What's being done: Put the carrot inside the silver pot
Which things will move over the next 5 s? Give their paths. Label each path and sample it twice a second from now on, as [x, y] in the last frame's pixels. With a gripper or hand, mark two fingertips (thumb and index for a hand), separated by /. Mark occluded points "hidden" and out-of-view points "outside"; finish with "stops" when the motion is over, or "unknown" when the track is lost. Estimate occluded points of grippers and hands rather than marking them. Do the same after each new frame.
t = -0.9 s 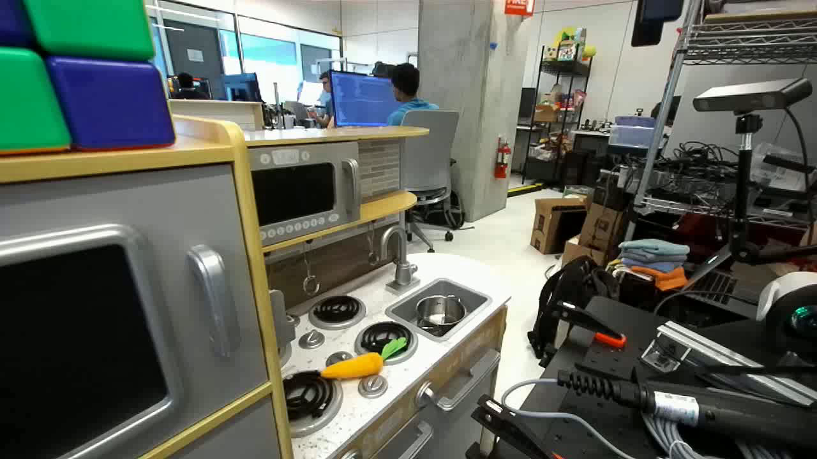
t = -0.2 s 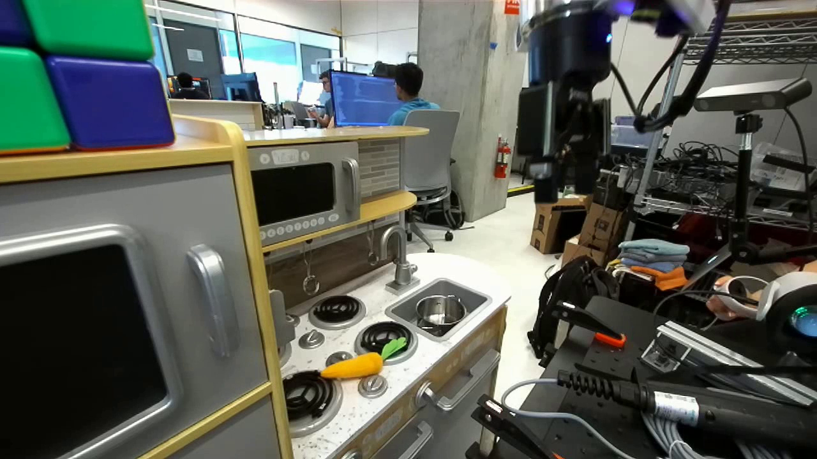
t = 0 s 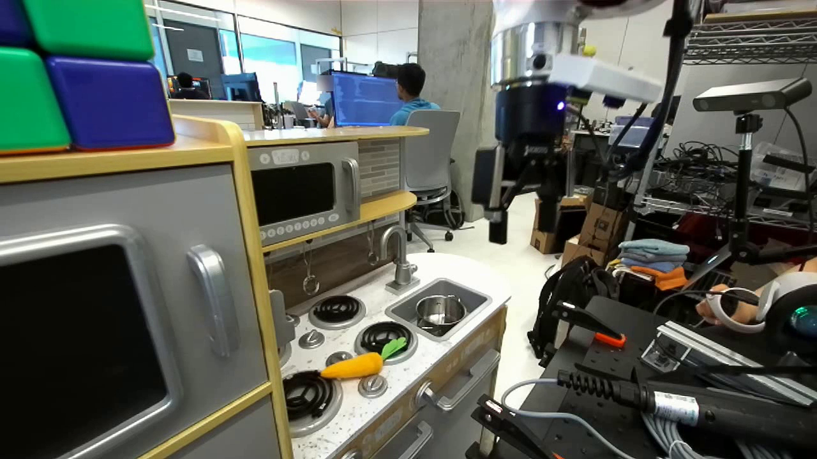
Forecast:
operator's hand: [712, 296]/[700, 310] [770, 248]/[760, 262] [794, 225]/[784, 239] [784, 218]/[771, 230] [781, 215]/[768, 228] [772, 244]/[759, 259] [758, 267]/[743, 283] [764, 264]/[750, 278] [786, 240]/[774, 253] [770, 250]/[757, 262] [741, 273]/[727, 285]
gripper: [545, 232]/[501, 243] [494, 261]/[445, 271] [481, 254]/[430, 259] [492, 244]/[446, 246] [490, 250]/[443, 248] [482, 294]/[437, 280] [447, 329]/[415, 303] [399, 336]/[385, 301] [381, 341]/[371, 303] [377, 357]/[370, 317] [355, 369]/[349, 328]

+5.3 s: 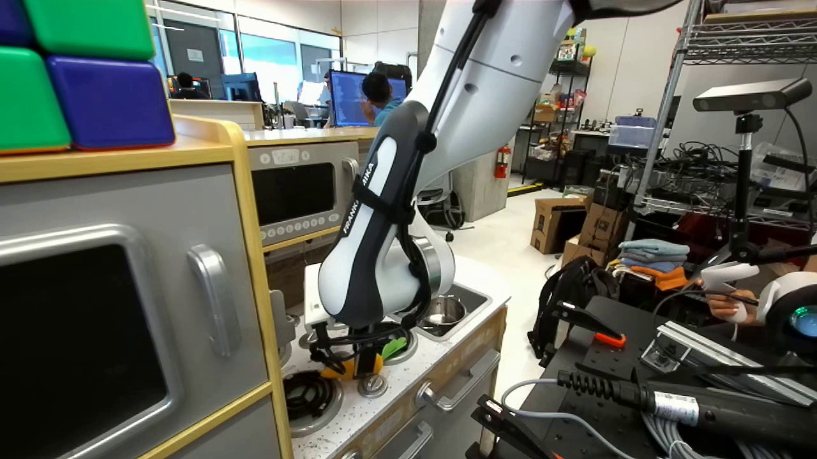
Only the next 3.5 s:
orange toy carrot: [363, 363] [364, 356] [375, 343] [442, 300] [462, 282] [456, 288] [450, 302] [450, 307]
operator's hand: [721, 288]/[706, 300] [738, 250]/[723, 260] [753, 219]/[739, 228] [750, 224]/[739, 233] [720, 227]/[705, 236] [697, 243]/[683, 252] [712, 223]/[698, 231] [751, 177]/[736, 187]
gripper: [359, 375]/[353, 339] [357, 380]/[354, 362] [362, 355]/[361, 350] [439, 310]/[439, 306] [457, 285]/[458, 281] [452, 294]/[453, 290] [438, 303]/[443, 289] [423, 296]/[430, 266]

